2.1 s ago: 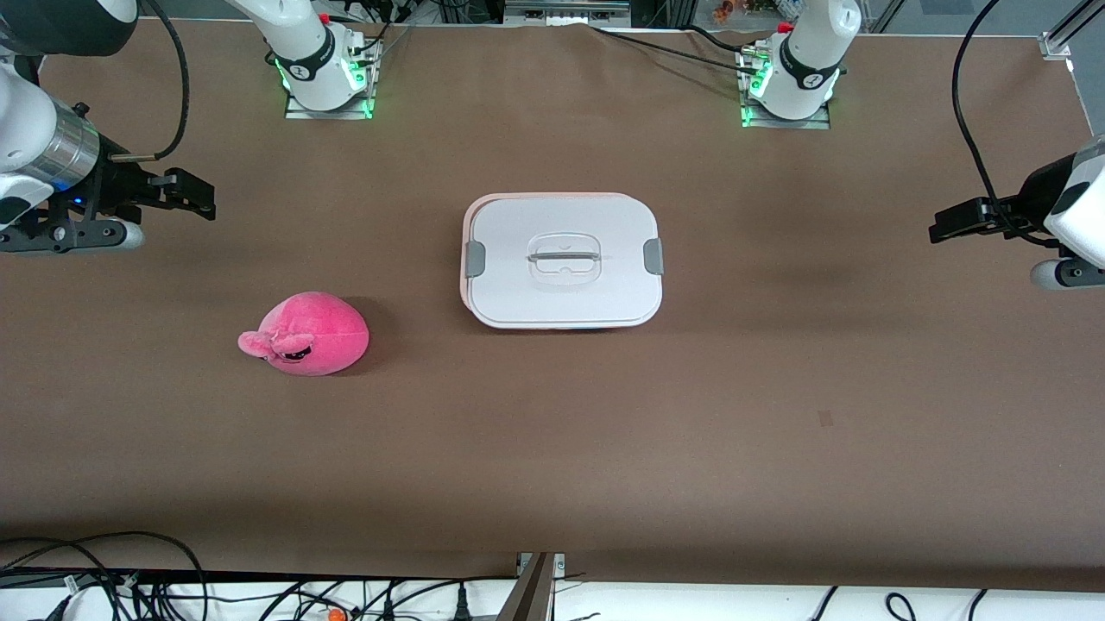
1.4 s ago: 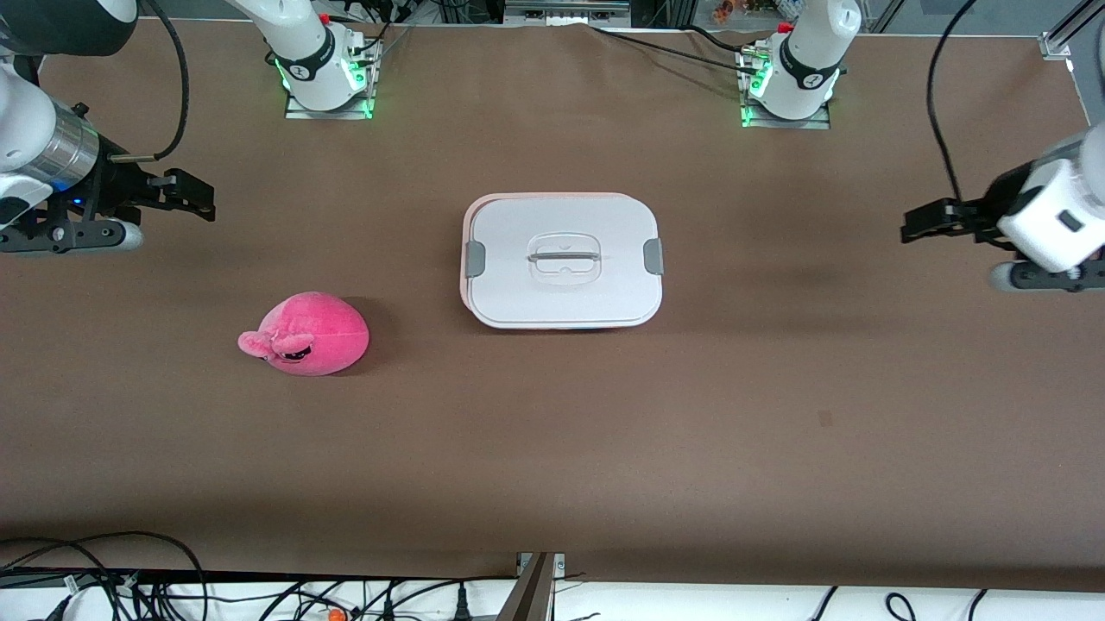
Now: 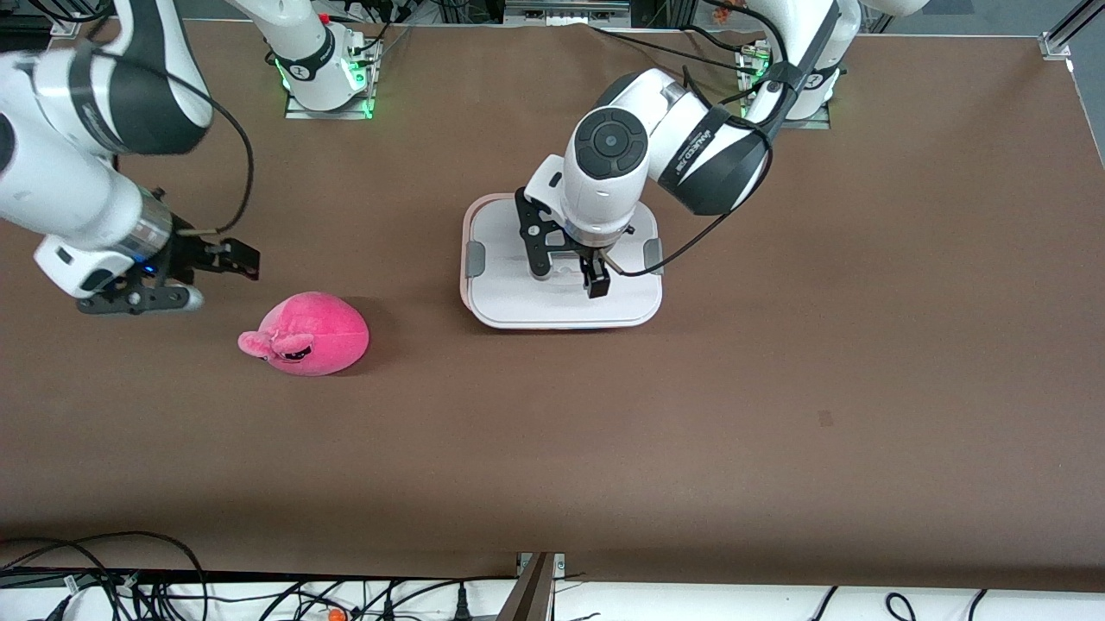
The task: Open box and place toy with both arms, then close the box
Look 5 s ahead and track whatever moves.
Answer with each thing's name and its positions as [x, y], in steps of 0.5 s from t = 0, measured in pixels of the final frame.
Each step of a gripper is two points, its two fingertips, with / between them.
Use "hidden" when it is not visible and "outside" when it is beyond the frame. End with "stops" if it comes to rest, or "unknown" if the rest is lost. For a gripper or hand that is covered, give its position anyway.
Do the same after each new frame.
white box lid with handle: [565, 260] [565, 260] [565, 260] [565, 260] [566, 259] [588, 270] [628, 291] [776, 347] [890, 366] stops
pink plush toy: [309, 335] [309, 335] [309, 335] [309, 335] [310, 335] [308, 332] [302, 328] [334, 293] [403, 247] [451, 222] [478, 214]
robot's left gripper: [578, 233]/[591, 284] [566, 232]/[572, 281] [567, 241]/[576, 288] [564, 245]/[570, 279] [567, 250]/[568, 254] [571, 244]/[571, 248] [627, 276]/[629, 279] [815, 341]/[818, 344] [907, 352]/[911, 354] stops
robot's right gripper: [190, 277]/[250, 273] [235, 315]/[288, 313] [249, 324]/[299, 323] [258, 331]/[307, 329] [272, 333]/[301, 331] [283, 334]/[289, 333] [275, 330]/[280, 329] [300, 298]/[305, 296] [397, 239]/[402, 236] [466, 207]/[470, 203] [499, 200]/[502, 196]

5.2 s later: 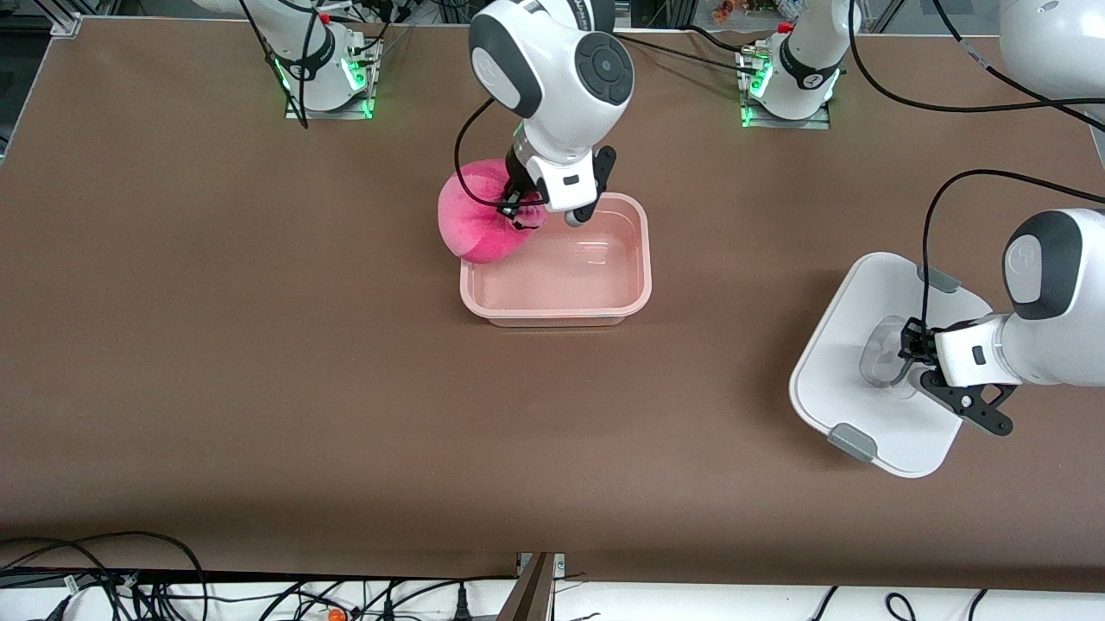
white box lid with handle: [894, 366] [891, 364] [891, 364] [891, 364] [891, 364] [890, 364] [842, 356] [716, 315] [603, 254] [559, 235] [552, 244]
pink plush toy: [487, 212] [489, 232] [496, 241] [506, 251] [524, 268] [540, 273] [560, 273] [566, 273] [566, 273] hidden hidden
robot's left gripper: [904, 352]/[908, 354] [902, 351]/[906, 354] [901, 351]/[905, 354] [901, 351]/[904, 353] [901, 351]/[904, 353] [900, 351]/[904, 353] [876, 350]/[879, 352] [731, 306]/[734, 310] [595, 226]/[596, 230] [560, 223]/[560, 227] [553, 239]/[553, 242]
robot's right gripper: [504, 205]/[506, 201] [506, 222]/[507, 218] [514, 232]/[515, 228] [526, 247]/[526, 243] [542, 263]/[542, 254] [546, 276]/[549, 239] [480, 230]/[501, 188] [357, 260]/[407, 214] [223, 237]/[292, 198] [139, 197]/[208, 175] [143, 208]/[211, 201]

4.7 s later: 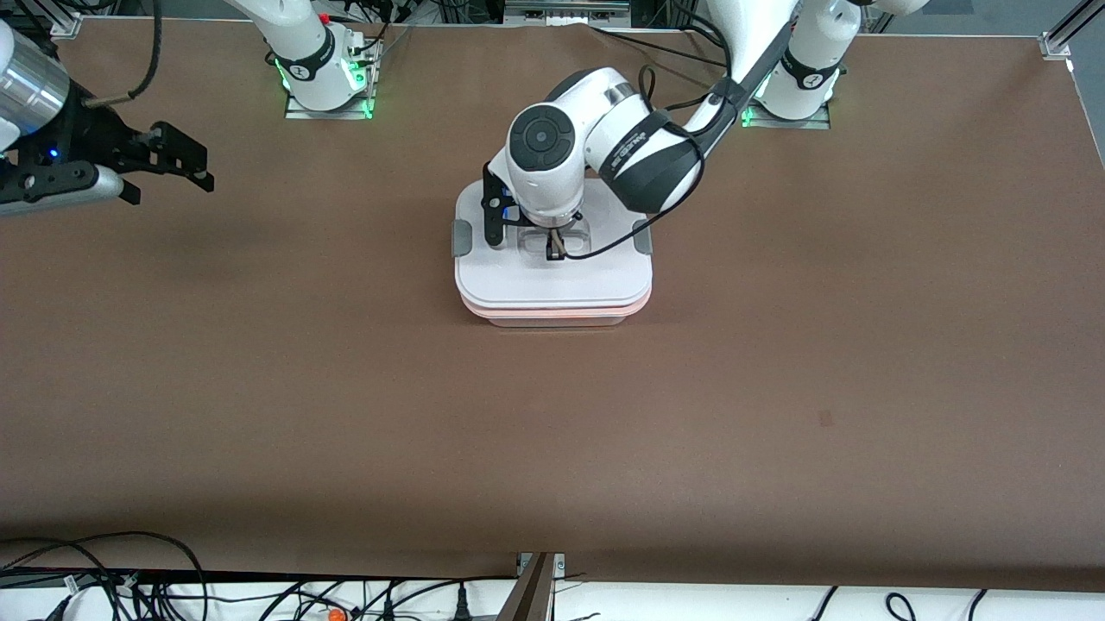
robot's left gripper: [557, 233]/[557, 237] [554, 240]/[554, 244] [556, 244]/[556, 248] [557, 247]/[557, 251] [557, 249]/[557, 253] [561, 224]/[563, 259] [671, 253]/[694, 309] [791, 316]/[837, 368] [867, 329]/[942, 359] [923, 254]/[990, 260] [924, 234]/[992, 239]
robot's right gripper: [141, 198]/[209, 186] [137, 209]/[206, 203] [136, 209]/[206, 203] [137, 209]/[206, 203] [137, 209]/[207, 204] [139, 210]/[208, 205] [141, 213]/[210, 208] [141, 213]/[210, 208] [147, 226]/[215, 221] stops

